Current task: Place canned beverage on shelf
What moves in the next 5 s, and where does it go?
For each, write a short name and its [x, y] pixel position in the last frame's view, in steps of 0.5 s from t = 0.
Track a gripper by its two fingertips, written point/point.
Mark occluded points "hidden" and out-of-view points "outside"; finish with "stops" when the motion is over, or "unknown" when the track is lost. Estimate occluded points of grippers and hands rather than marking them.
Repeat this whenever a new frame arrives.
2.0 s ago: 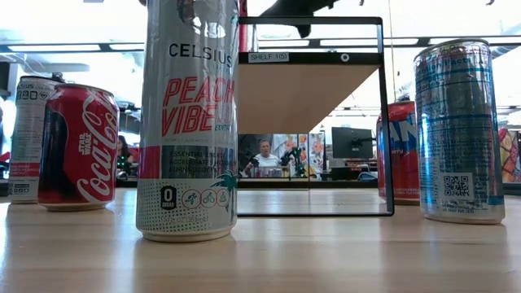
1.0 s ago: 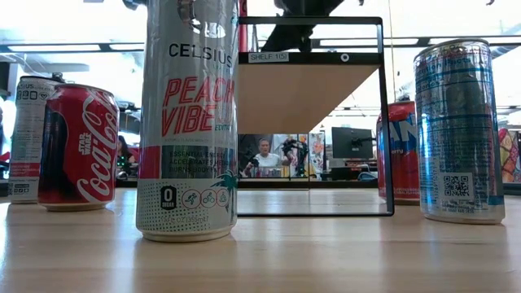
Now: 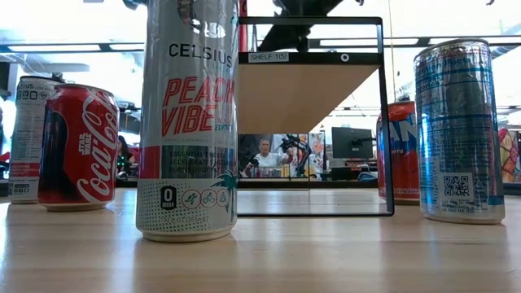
robot's left gripper: [188, 3]/outside [188, 3]/outside [188, 3]/outside [191, 9]/[199, 2] [197, 5]/outside outside outside outside stops
robot's right gripper: [262, 52]/[262, 52] [264, 56]/[264, 56] [259, 57]/[259, 57] [270, 53]/[270, 53] [281, 41]/[281, 41] [279, 51]/[279, 51] [268, 61]/[268, 61] [260, 53]/[260, 53] [256, 64]/[256, 64] [259, 69]/[259, 69] [274, 58]/[274, 58]

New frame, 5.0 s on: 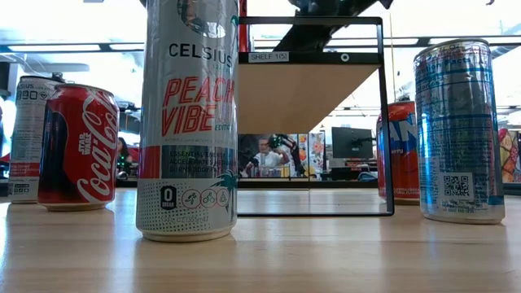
robot's left gripper: outside outside outside outside outside outside outside [95, 20]/outside [86, 24]/outside [3, 2]/outside outside
robot's right gripper: [274, 58]/[274, 58] [310, 51]/[310, 51] [346, 57]/[346, 57] [364, 52]/[364, 52] [376, 38]/[376, 38] [386, 29]/[386, 29] stops

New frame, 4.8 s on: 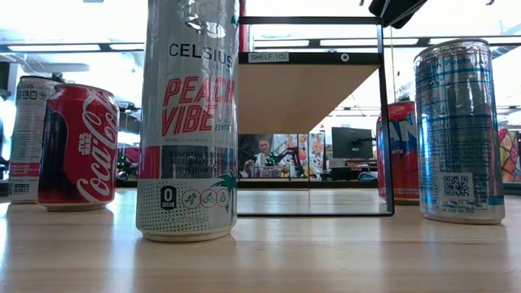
robot's right gripper: [385, 25]/[385, 25] [385, 25]/[385, 25] [387, 30]/[387, 30] [390, 46]/[390, 46] [389, 46]/[389, 46] [391, 40]/[391, 41] [395, 32]/[395, 33] outside outside outside outside

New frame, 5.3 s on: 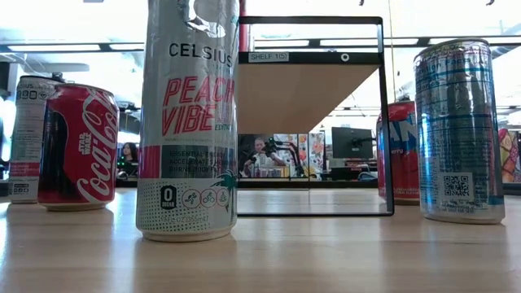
blue and silver Red Bull can: hidden hidden hidden hidden hidden hidden [313, 2] [304, 8] [296, 16] [292, 20] [289, 25]
robot's right gripper: outside outside outside outside outside outside outside outside/[283, 4] [285, 1]/[284, 17] [285, 19]/[285, 34] [279, 31]/[280, 43]

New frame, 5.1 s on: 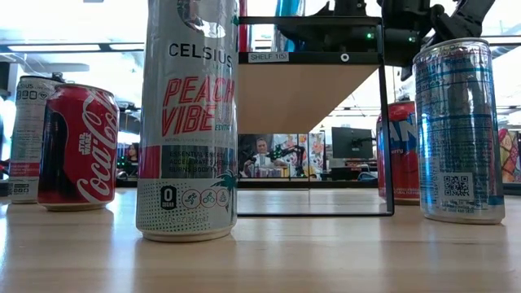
blue and silver Red Bull can: [288, 26] [288, 27] [287, 30] [284, 38] [282, 42] stops
robot's right gripper: [279, 30]/[280, 42] [280, 33]/[280, 45] [279, 35]/[280, 47] [274, 46]/[275, 57] [273, 51]/[274, 61] [272, 57]/[273, 67] [272, 58]/[273, 67] [271, 58]/[273, 69] [271, 56]/[273, 69] [272, 52]/[274, 66] [273, 46]/[275, 62]

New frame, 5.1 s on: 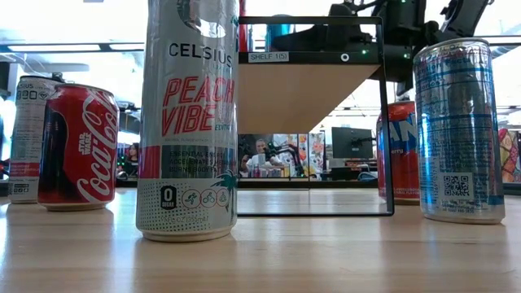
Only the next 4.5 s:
robot's right gripper: [274, 45]/[275, 60] [276, 36]/[277, 52] [279, 27]/[280, 44] [284, 13]/[284, 32] outside/[298, 13] [319, 28]/[319, 28] [308, 53]/[308, 53] [300, 57]/[300, 57] [297, 56]/[297, 56] [296, 52]/[296, 52]

